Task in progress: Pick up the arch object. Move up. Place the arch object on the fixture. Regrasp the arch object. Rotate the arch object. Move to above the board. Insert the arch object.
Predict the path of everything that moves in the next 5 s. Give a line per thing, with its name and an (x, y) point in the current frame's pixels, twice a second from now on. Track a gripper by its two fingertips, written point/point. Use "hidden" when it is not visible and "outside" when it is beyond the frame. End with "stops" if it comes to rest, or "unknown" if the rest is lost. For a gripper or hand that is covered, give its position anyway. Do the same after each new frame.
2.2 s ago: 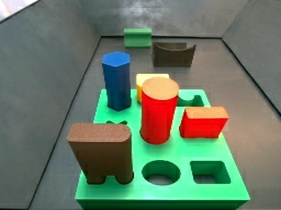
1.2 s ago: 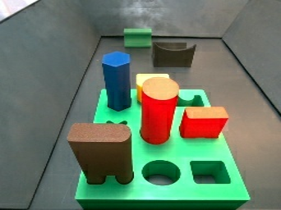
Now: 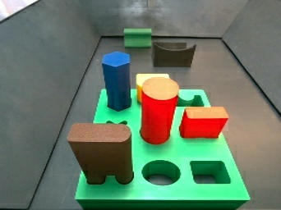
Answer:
green arch block: (138, 38) (138, 38) (138, 38) (138, 38) (138, 38) (138, 38) (138, 38) (138, 38) (139, 38) (140, 36) (140, 29)
gripper: (151, 7)/outside (148, 15)/(142, 6) (147, 27)/(149, 17) (143, 40)/(147, 30) (138, 49)/(141, 38) (136, 48)/(139, 38) (134, 51)/(135, 42) (134, 49)/(134, 44) (135, 47)/(136, 43) (135, 47)/(136, 43) (136, 39)/(136, 36)

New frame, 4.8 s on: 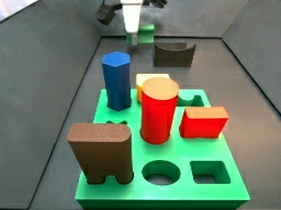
green arch block: (140, 34) (140, 21) hidden hidden hidden hidden hidden (178, 0) (178, 0) (175, 6) (174, 18)
gripper: (136, 44)/(136, 40) (136, 32)/(136, 28) (136, 20)/(137, 17) (136, 4)/(136, 1) outside outside outside outside (187, 4)/(173, 7) (187, 5)/(173, 6) (183, 25)/(170, 24)

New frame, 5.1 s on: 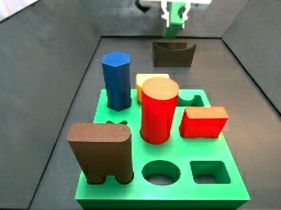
green arch block: (174, 20) (174, 36) (173, 39) stops
gripper: (183, 29)/(170, 29) (181, 49)/(169, 49) (181, 51)/(170, 50) (191, 41)/(164, 40) (196, 20)/(167, 19) (202, 4)/(169, 1) (202, 3)/outside (200, 2)/outside (198, 0)/outside outside outside

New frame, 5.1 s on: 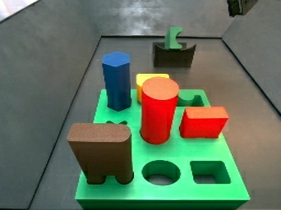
green arch block: (173, 39) (173, 39) (173, 39) (171, 36) (166, 29) (158, 22) (145, 13) (132, 4) (127, 0) (128, 1) (127, 3)
gripper: outside (191, 13)/(162, 12) (187, 32)/(160, 32) (185, 47)/(160, 47) (175, 40)/(164, 40) (163, 20)/(151, 20) outside outside outside outside outside

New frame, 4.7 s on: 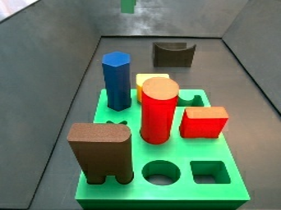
green arch block: (128, 1) (127, 4) (128, 22) (128, 33) (128, 43) (129, 47) stops
gripper: outside outside (133, 17)/(120, 17) (133, 36)/(121, 36) (134, 45)/(122, 44) (142, 43)/(115, 42) (142, 22)/(113, 22) (141, 22)/(113, 20) (139, 24)/(116, 18) (135, 25)/(119, 17) (130, 26)/(124, 16)

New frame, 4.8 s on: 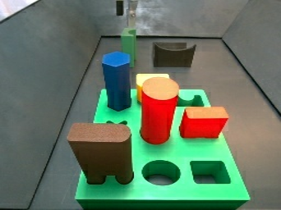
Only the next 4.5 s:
green arch block: (129, 47) (129, 47) (129, 47) (129, 47) (129, 44) (128, 28) (127, 8) hidden hidden hidden
gripper: (132, 25)/(122, 17) (128, 26)/(126, 16) (126, 32)/(127, 22) (126, 50)/(127, 39) (127, 48)/(128, 43) (126, 30)/(127, 25) (124, 6)/(126, 2) outside outside outside

